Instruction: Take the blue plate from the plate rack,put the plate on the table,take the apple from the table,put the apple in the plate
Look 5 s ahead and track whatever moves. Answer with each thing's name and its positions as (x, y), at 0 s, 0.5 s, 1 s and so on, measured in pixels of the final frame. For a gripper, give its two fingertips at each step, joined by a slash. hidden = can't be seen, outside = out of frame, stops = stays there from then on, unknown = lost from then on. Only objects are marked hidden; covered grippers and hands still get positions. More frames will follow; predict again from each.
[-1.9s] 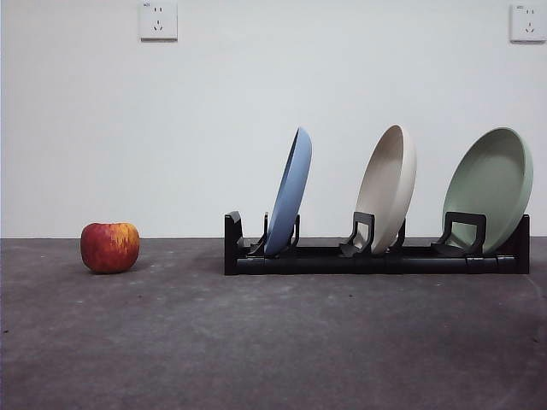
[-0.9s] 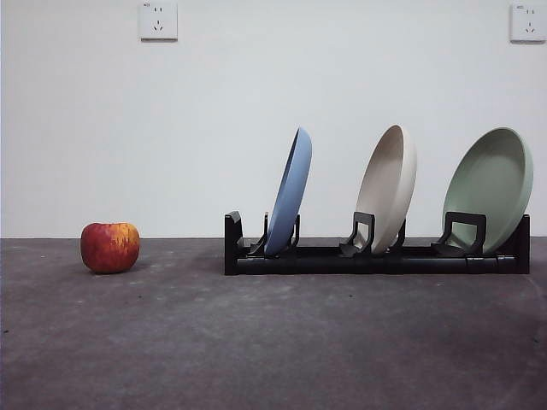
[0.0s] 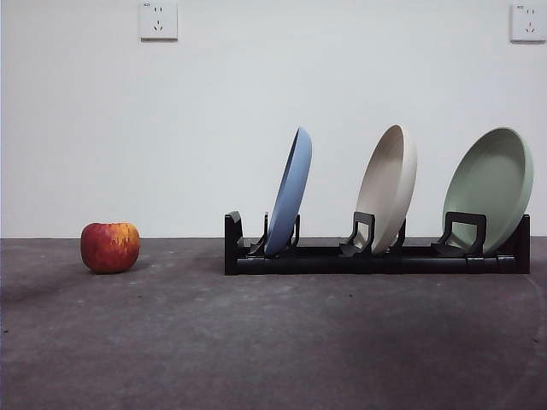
blue plate: (288, 191) (288, 191) (288, 191) (288, 191) (287, 178) (288, 125) (285, 67) (262, 72) (235, 191) (227, 290) (227, 325)
left gripper: outside (137, 71)/(140, 67) (207, 88)/(211, 84) (276, 136)/(295, 125) (302, 135)/(311, 131) (299, 71)/(307, 67) (296, 25)/(303, 21) outside (267, 162)/(283, 180) (248, 286)/(273, 316) (256, 270)/(321, 307)
right gripper: outside outside (525, 61)/(530, 66) (526, 63)/(532, 68) (529, 67)/(534, 72) (533, 73)/(538, 78) (538, 79)/(543, 84) (543, 82)/(545, 87) (539, 81)/(544, 86) (534, 78)/(544, 86) (480, 52)/(521, 84)

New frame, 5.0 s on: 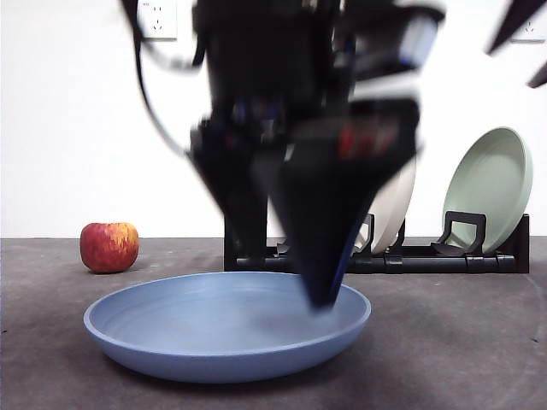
red apple: (109, 248) (109, 248) (109, 248) (109, 248) (109, 245) (98, 245) (84, 248) (72, 251) (91, 240) (127, 147) (202, 97)
right gripper: (489, 53)/(529, 85) (278, 25)/(342, 77) (132, 108)/(197, 129) (80, 176)/(148, 187) (68, 220)/(138, 225) (61, 238)/(133, 242) (50, 241)/(123, 247) (41, 243)/(103, 248) (58, 235)/(123, 234) (90, 140)/(164, 142) (163, 80)/(245, 97)

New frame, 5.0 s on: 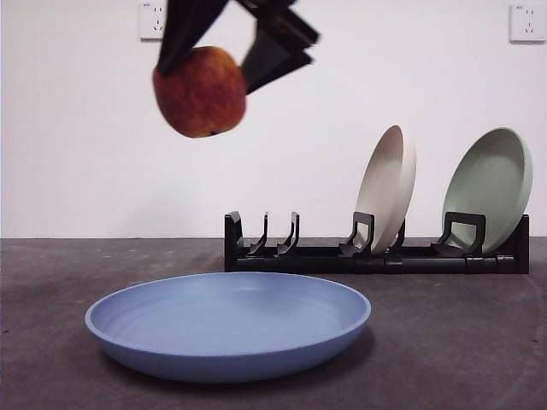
red apple: (200, 91) (243, 236) (235, 284) (244, 285) stops
right gripper: (162, 74)/(244, 91) (199, 224)/(288, 228) (191, 273)/(279, 271) (191, 114)/(290, 149) outside outside outside outside outside outside outside

